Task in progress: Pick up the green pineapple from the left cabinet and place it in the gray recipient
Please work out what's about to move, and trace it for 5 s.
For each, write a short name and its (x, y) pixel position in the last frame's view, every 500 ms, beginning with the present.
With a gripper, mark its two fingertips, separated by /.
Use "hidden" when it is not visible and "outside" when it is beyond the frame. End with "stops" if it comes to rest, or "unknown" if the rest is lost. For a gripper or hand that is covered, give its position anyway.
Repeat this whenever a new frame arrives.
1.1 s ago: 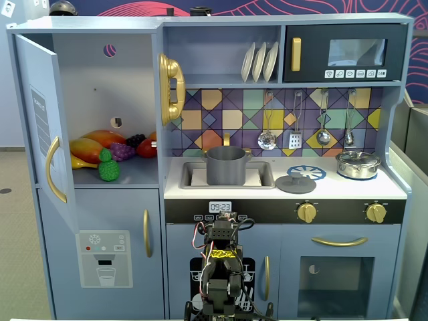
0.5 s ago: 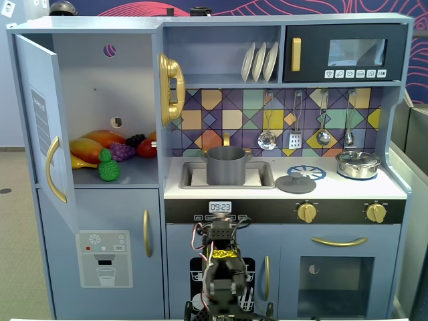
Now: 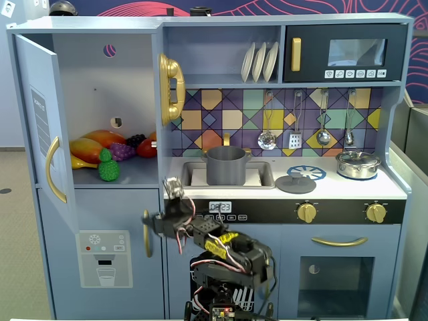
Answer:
green toy pineapple: (108, 167) (108, 167) (108, 167) (108, 167) (115, 164) (150, 149) (185, 134) (215, 127) hidden hidden (228, 169)
black robot gripper: (141, 220)/(146, 217) (131, 194)/(134, 190) (117, 183)/(127, 179) (103, 176)/(120, 170) (99, 168)/(122, 161) (136, 155)/(158, 149) (173, 142)/(194, 137) (206, 134)/(226, 133) (215, 139)/(234, 139) (210, 145)/(234, 145) (217, 186)/(230, 185)

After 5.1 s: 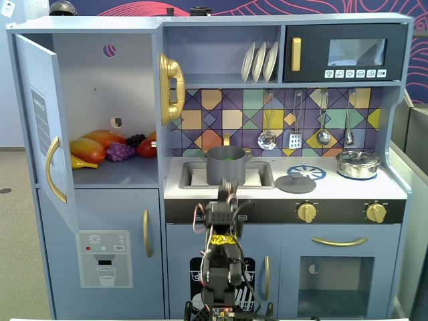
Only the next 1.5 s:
black robot gripper: (218, 195)/(229, 193) (217, 225)/(223, 225) stops

